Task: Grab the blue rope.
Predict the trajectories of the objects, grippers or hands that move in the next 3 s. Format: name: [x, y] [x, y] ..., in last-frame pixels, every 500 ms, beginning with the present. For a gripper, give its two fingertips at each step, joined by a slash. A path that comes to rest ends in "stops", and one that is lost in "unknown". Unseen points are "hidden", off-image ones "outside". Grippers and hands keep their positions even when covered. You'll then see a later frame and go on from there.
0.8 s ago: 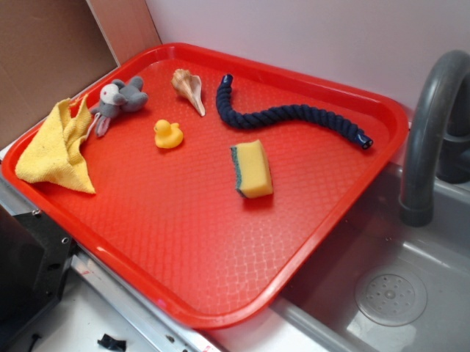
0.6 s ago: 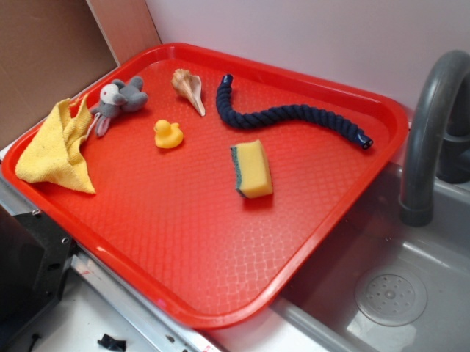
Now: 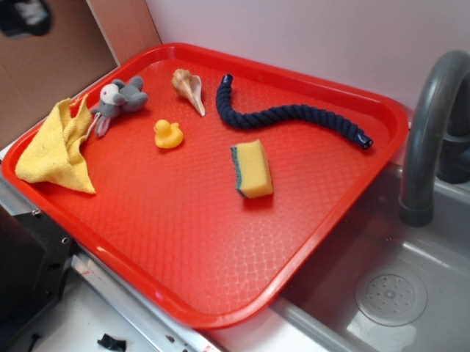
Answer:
robot's right gripper: outside/[42, 32] [86, 79]/[147, 55] [164, 106]/[211, 71] [213, 113]/[256, 79] [229, 126]/[271, 95] [237, 127]/[264, 110] [228, 117]/[248, 108]

